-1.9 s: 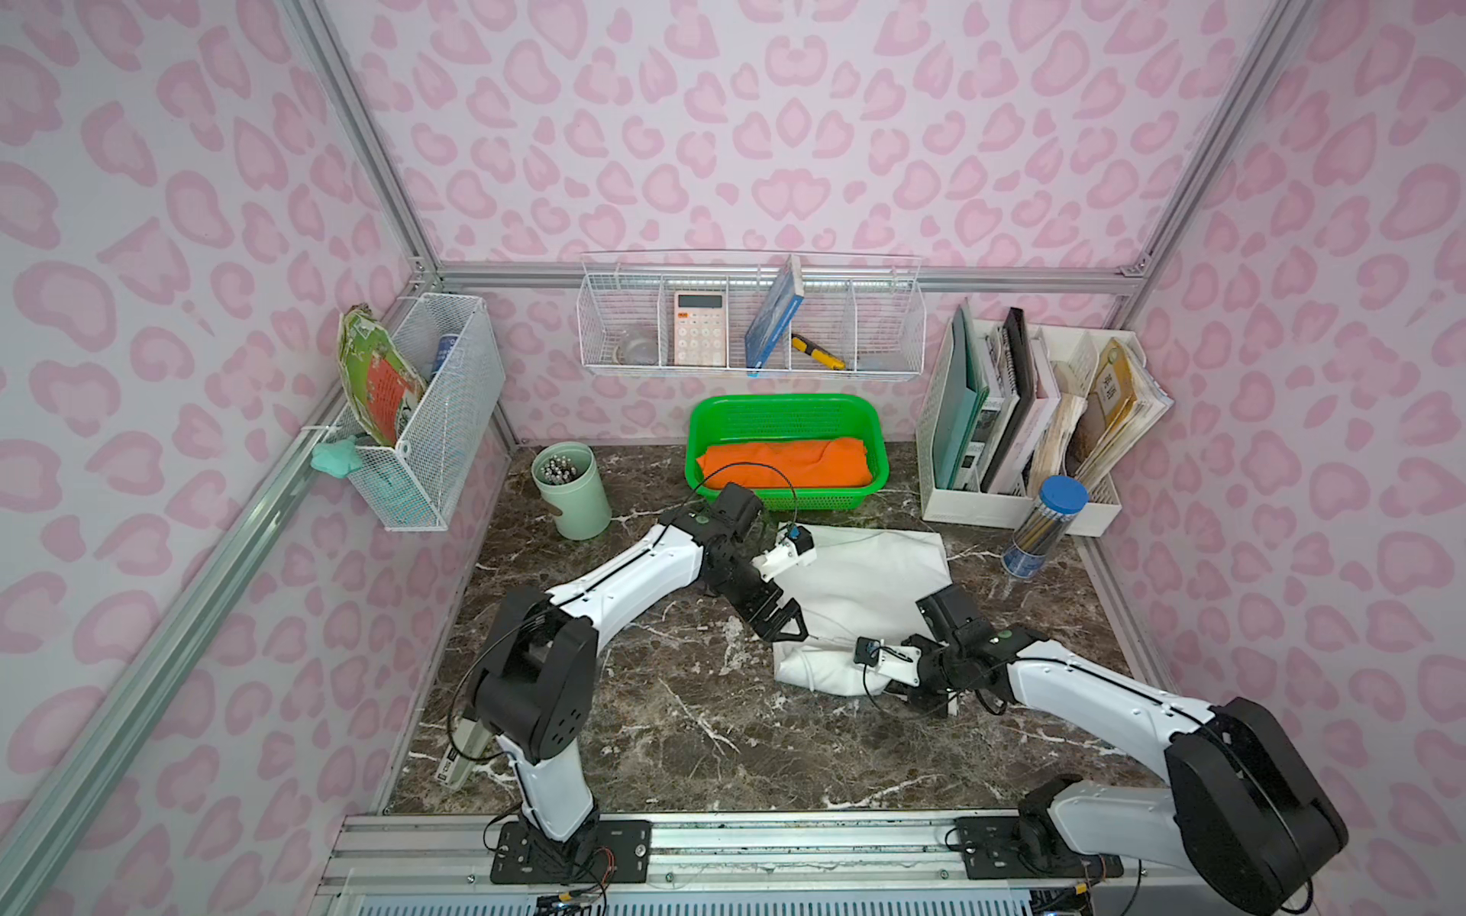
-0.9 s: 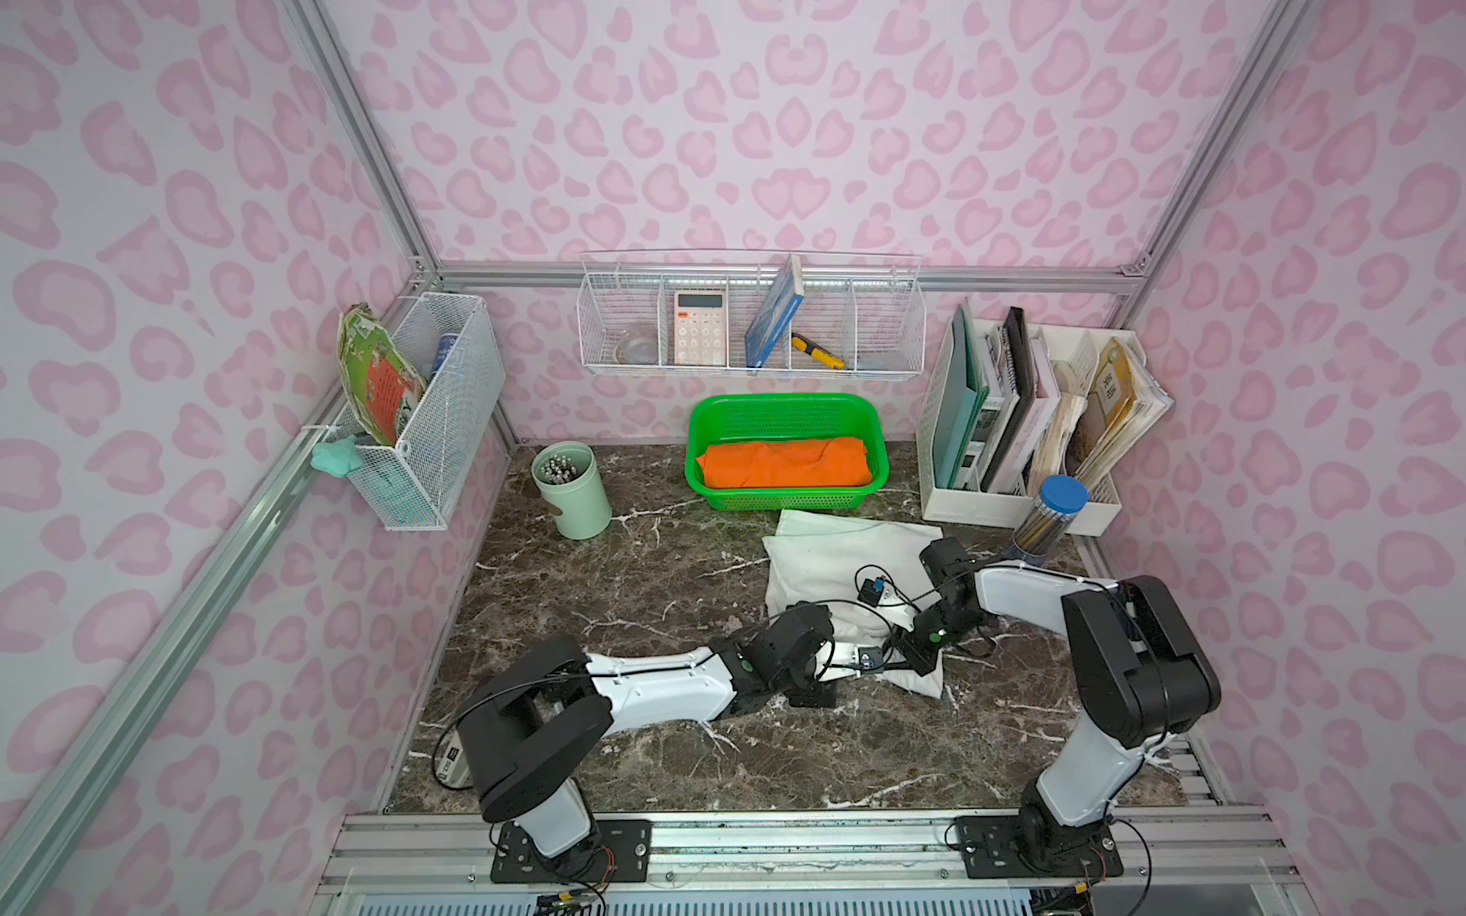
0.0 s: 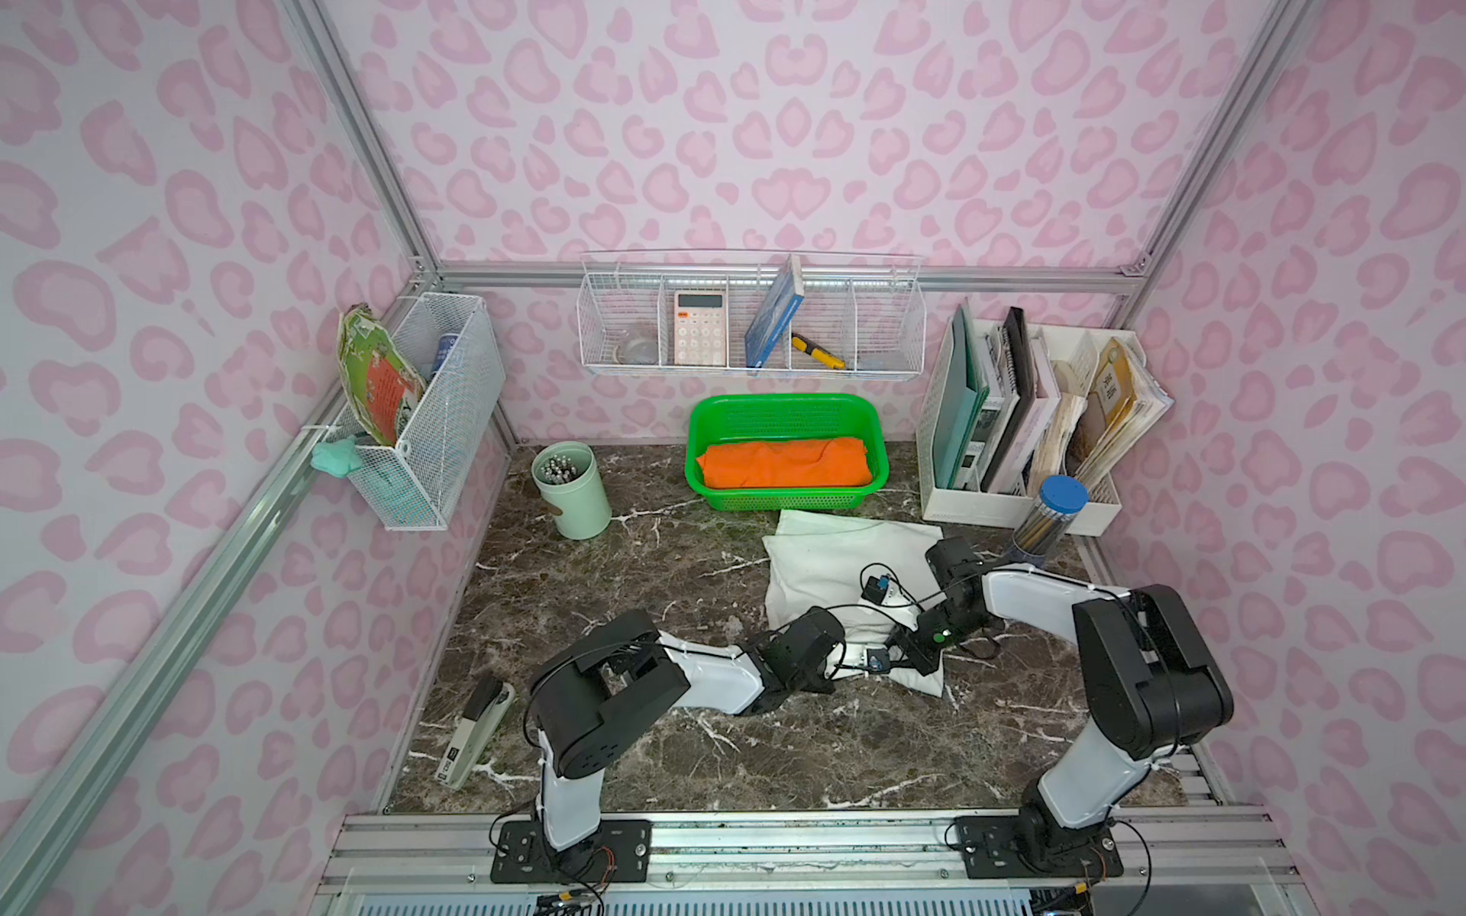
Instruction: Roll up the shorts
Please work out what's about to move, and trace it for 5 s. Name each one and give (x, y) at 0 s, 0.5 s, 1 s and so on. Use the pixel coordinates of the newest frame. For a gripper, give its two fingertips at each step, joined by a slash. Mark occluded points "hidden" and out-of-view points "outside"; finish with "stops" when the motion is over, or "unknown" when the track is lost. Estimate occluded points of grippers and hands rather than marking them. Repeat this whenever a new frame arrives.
white shorts: (857, 598) (852, 593) (841, 595) (831, 599) (826, 601) (825, 604) (823, 605) stops
robot's left gripper: (835, 631)/(836, 653) (833, 640)/(834, 647) (823, 642)/(824, 650) (815, 649)/(818, 655) (809, 662)/(812, 667) (804, 661)/(807, 665) (803, 665)/(806, 668) (802, 664)/(805, 668) (776, 631)/(806, 666) (733, 597)/(770, 636) (749, 592)/(777, 650)
robot's right gripper: (877, 664)/(877, 662) (879, 668)/(896, 631) (910, 616)/(946, 573) (901, 623)/(934, 566) (869, 691)/(873, 627) (861, 700)/(860, 640) (858, 677)/(859, 625) (848, 655)/(848, 653) stops

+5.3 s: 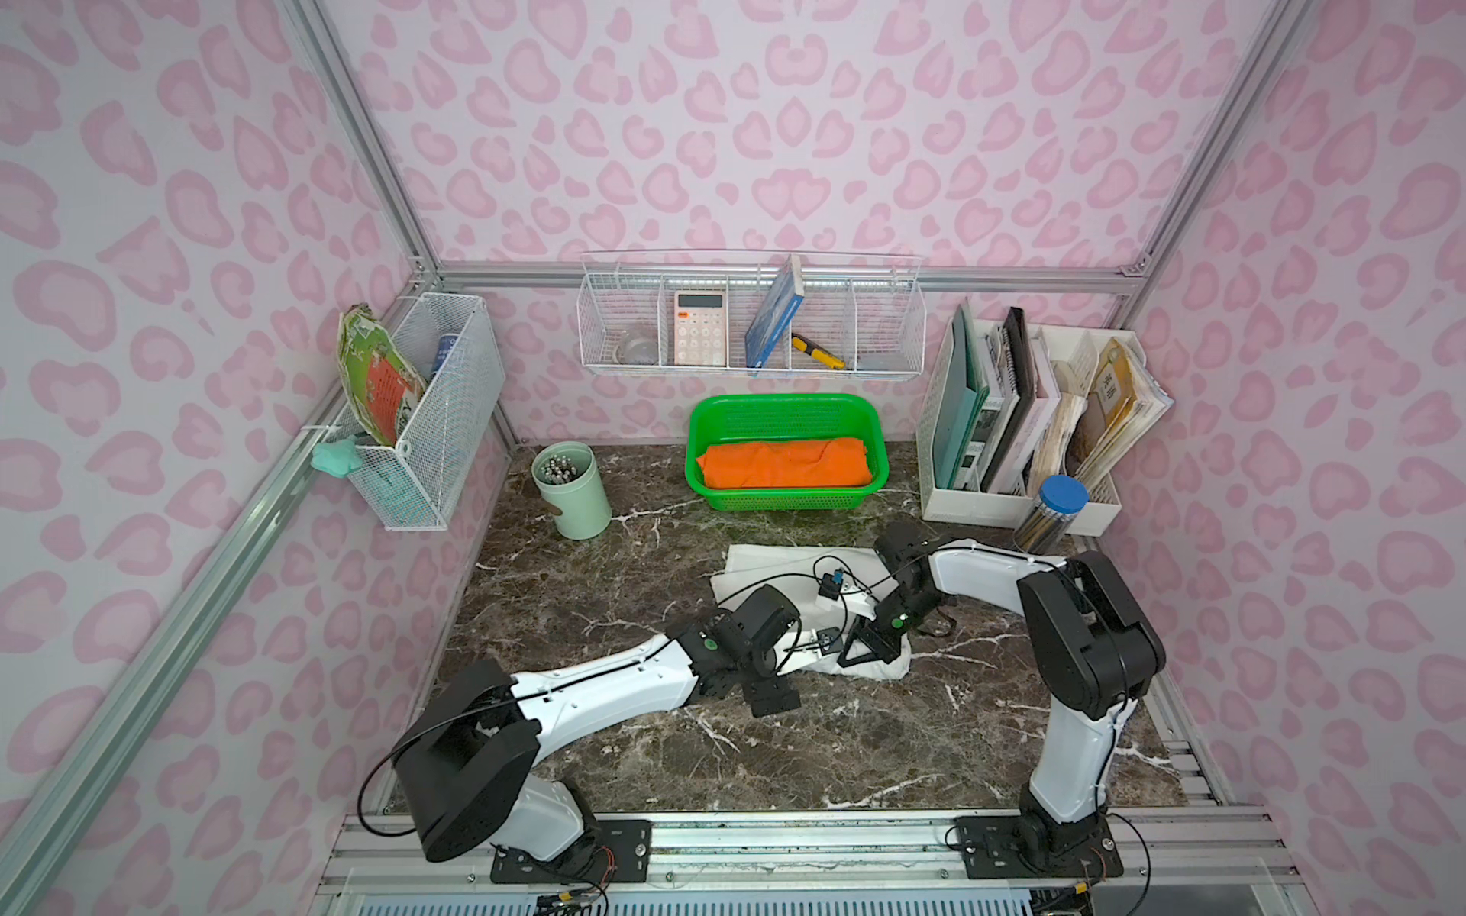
robot's left gripper: (779, 626)/(794, 689) (793, 623)/(802, 677) (801, 641)/(803, 653) (795, 645)/(798, 656) (791, 648)/(795, 659) (796, 657)/(801, 665) (791, 659)/(796, 663) (790, 664)/(796, 667) (786, 662)/(792, 666) (766, 637)/(793, 661) (743, 581)/(779, 627)
robot's right gripper: (841, 664)/(842, 662) (843, 661)/(844, 659) (849, 651)/(850, 647) (868, 634)/(889, 590) (899, 594)/(940, 549) (863, 646)/(881, 583) (854, 696)/(853, 633) (849, 682)/(847, 626) (840, 672)/(838, 634) (848, 657)/(848, 651) (855, 656)/(855, 651)

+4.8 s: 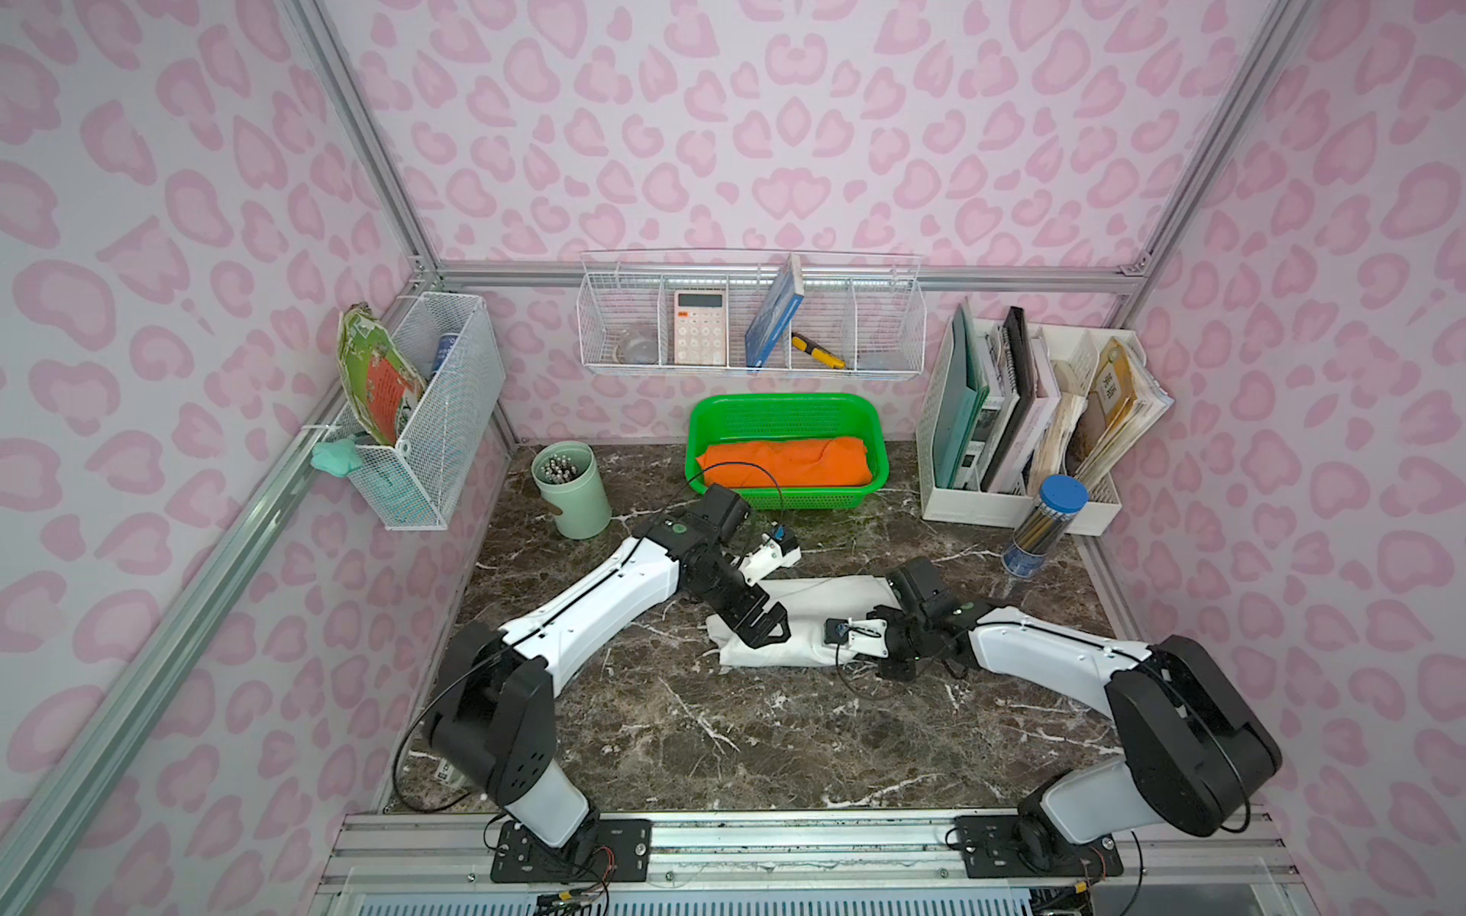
white shorts: (806, 621) (809, 616) (811, 615) (811, 616) (813, 614) (806, 619) (795, 626) (783, 630) stops
robot's left gripper: (752, 601)/(787, 638) (746, 582)/(777, 638) (798, 595)/(808, 656) (800, 602)/(804, 655) (802, 625)/(804, 637) (793, 630)/(796, 643) (779, 628)/(783, 640) (772, 640)/(777, 649) (770, 648)/(777, 656) (767, 643)/(776, 656) (743, 626)/(773, 669)
robot's right gripper: (855, 657)/(855, 651) (856, 646)/(857, 642) (852, 645)/(854, 642) (853, 644)/(854, 641) (856, 640)/(857, 637) (867, 629)/(888, 585) (887, 597)/(920, 549) (844, 666)/(849, 602) (832, 656)/(833, 597) (828, 636)/(828, 632) (838, 632)/(838, 627)

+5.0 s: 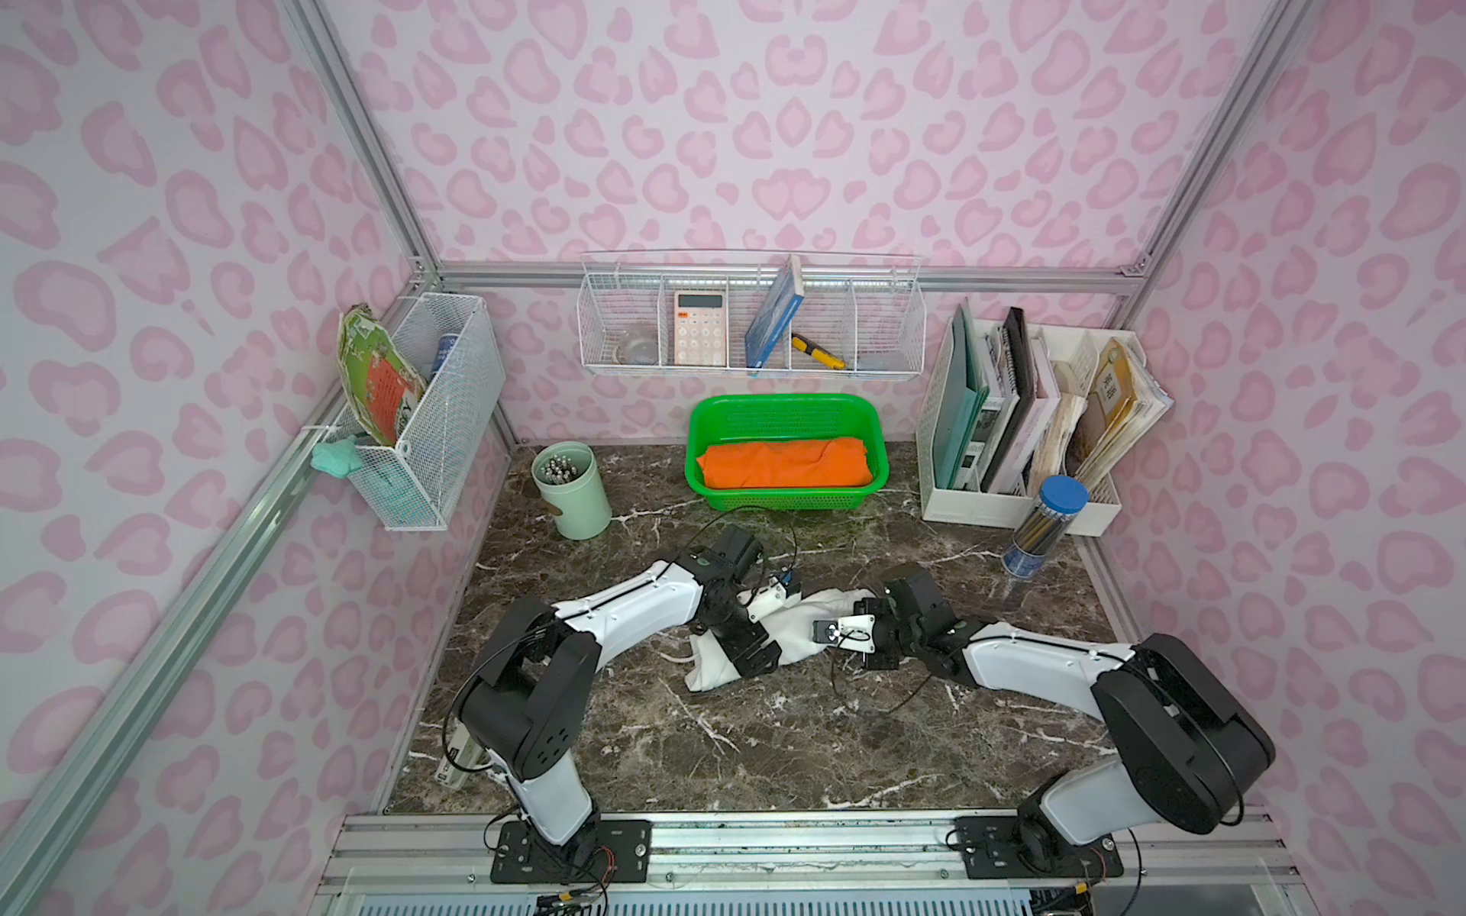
white shorts: (781, 634) (786, 630) (802, 511) (806, 424) (799, 439) (792, 455) (791, 461) stops
robot's left gripper: (743, 626)/(773, 669) (753, 633)/(763, 650) (755, 502)/(759, 510) (740, 412)/(745, 419) (731, 452)/(736, 459) (714, 435)/(749, 470) (729, 420)/(760, 440) (739, 444)/(758, 454) (739, 448)/(758, 458) (719, 406)/(763, 426) (636, 447)/(696, 457)
robot's right gripper: (838, 632)/(838, 627) (844, 630)/(844, 625) (847, 511)/(849, 507) (837, 423)/(838, 420) (818, 448)/(818, 444) (838, 464)/(839, 460) (836, 472)/(841, 456) (835, 487)/(850, 441) (839, 474)/(852, 425) (870, 442)/(904, 400) (942, 480)/(993, 459)

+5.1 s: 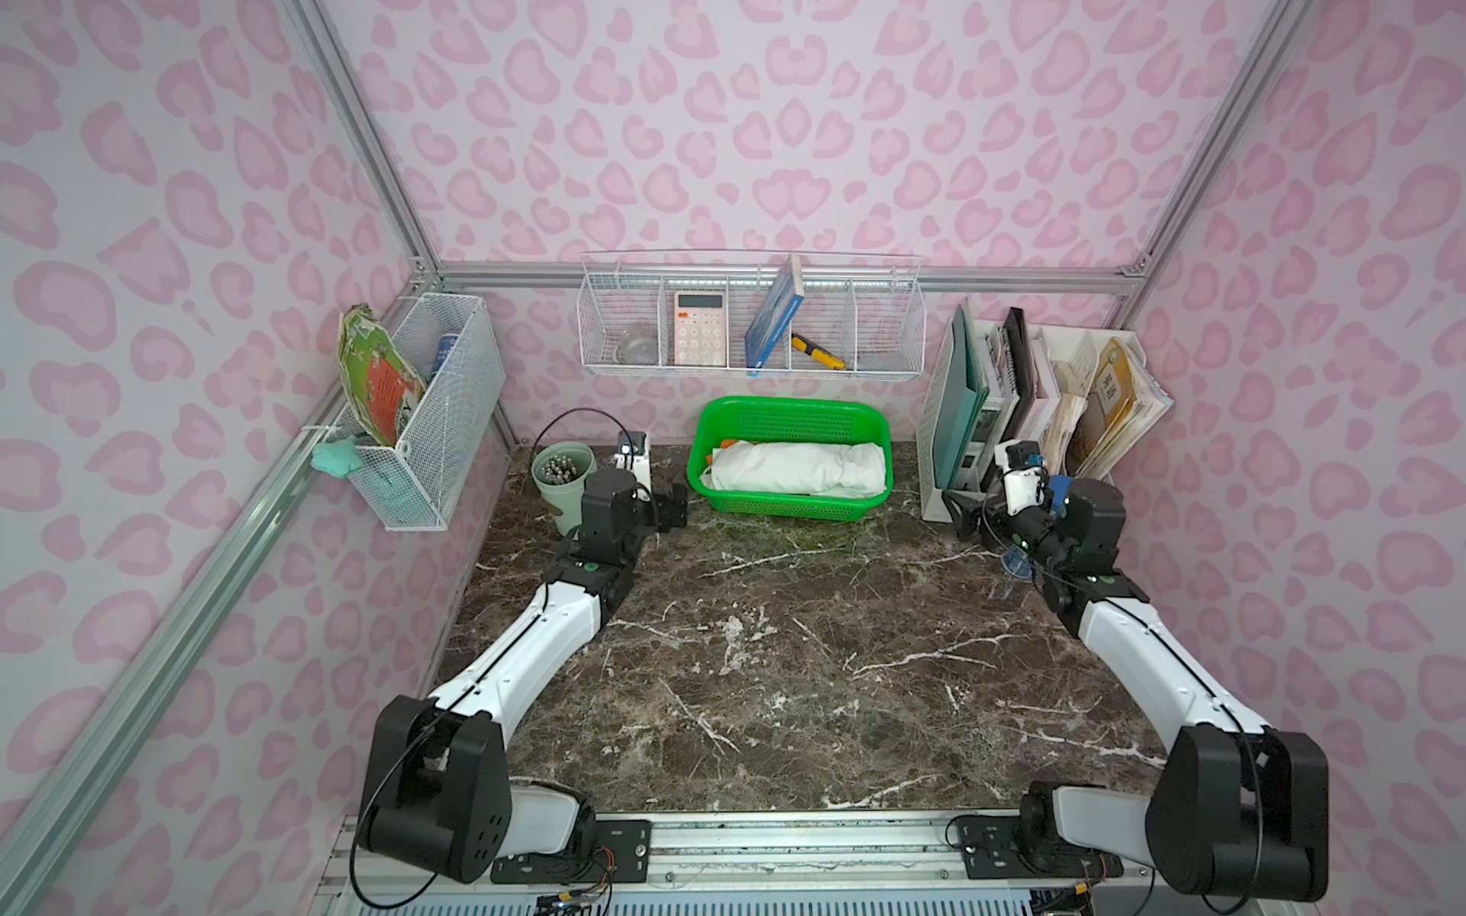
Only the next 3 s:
robot's left gripper: (617, 471)/(678, 477) (568, 546)/(627, 540) (548, 572)/(605, 563) stops
robot's right gripper: (944, 492)/(997, 473) (964, 563)/(1022, 557) (970, 570)/(1029, 568) (959, 572)/(1017, 566) (967, 557)/(1026, 554) stops

